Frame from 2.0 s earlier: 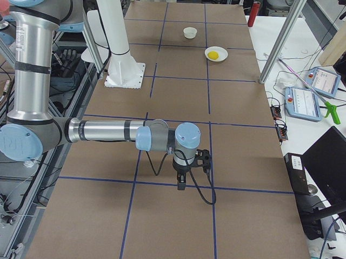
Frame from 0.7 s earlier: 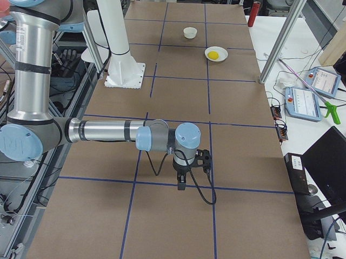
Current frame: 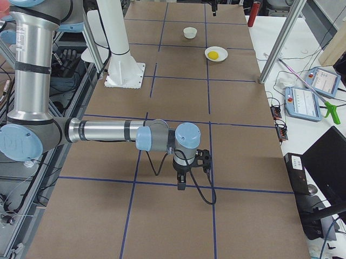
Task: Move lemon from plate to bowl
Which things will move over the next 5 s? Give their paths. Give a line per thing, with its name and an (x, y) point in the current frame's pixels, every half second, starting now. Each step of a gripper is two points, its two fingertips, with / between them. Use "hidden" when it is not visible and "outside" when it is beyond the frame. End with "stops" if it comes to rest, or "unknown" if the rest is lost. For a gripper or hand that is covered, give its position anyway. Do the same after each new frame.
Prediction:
yellow lemon: (213, 55) (213, 55) (213, 55) (213, 55) (213, 55) (213, 55) (215, 52) (219, 40) (215, 28) (203, 22) (194, 22)
robot's left gripper: (216, 13)/(214, 18) (220, 30)/(219, 36) (219, 43)/(219, 49) (215, 50)/(215, 56) (215, 52)/(214, 58) (213, 54)/(212, 61) (214, 54)/(213, 59) (219, 41)/(220, 46) (213, 24)/(215, 29) (198, 17)/(200, 22) (191, 24)/(193, 28)

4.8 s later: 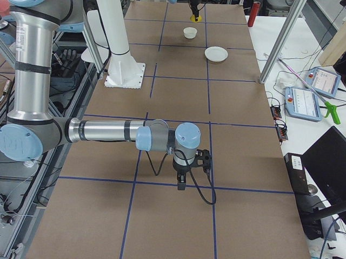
yellow lemon: (196, 18) (192, 27) (191, 30) stops
robot's left gripper: (194, 19)/(196, 23) (190, 28)/(192, 32) (190, 30)/(191, 34) (189, 29)/(191, 34) (194, 19)/(195, 25) outside/(197, 4) outside stops

